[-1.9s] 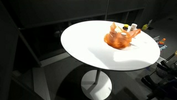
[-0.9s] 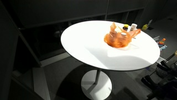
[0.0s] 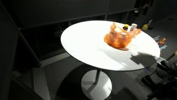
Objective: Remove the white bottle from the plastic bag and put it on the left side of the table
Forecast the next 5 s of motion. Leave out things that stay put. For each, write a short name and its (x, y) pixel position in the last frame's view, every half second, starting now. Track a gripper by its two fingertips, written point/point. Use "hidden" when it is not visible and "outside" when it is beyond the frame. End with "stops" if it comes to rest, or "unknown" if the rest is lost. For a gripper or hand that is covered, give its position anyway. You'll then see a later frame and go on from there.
black robot gripper: (136, 17)/(144, 15) (133, 18)/(142, 16) (129, 24)/(137, 22) (126, 31)/(132, 28) (123, 35)/(129, 31) (122, 35)/(128, 31) (121, 33)/(126, 29) (120, 34)/(125, 30) (121, 34)/(125, 31) stops

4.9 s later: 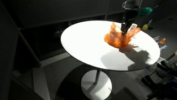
white bottle with orange label: (122, 40) (120, 36) (119, 32) (118, 29) (118, 30) (115, 35) (110, 39) (106, 42) (104, 44) stops
black robot gripper: (123, 35)/(125, 33) (121, 31)/(124, 29) (119, 27)/(122, 25) (119, 25)/(121, 22) (119, 26)/(121, 24) (116, 31)/(117, 28) (111, 36)/(113, 33) (107, 39)/(108, 36) (105, 39)/(108, 35) (107, 34)/(111, 28) (117, 24)/(124, 21)

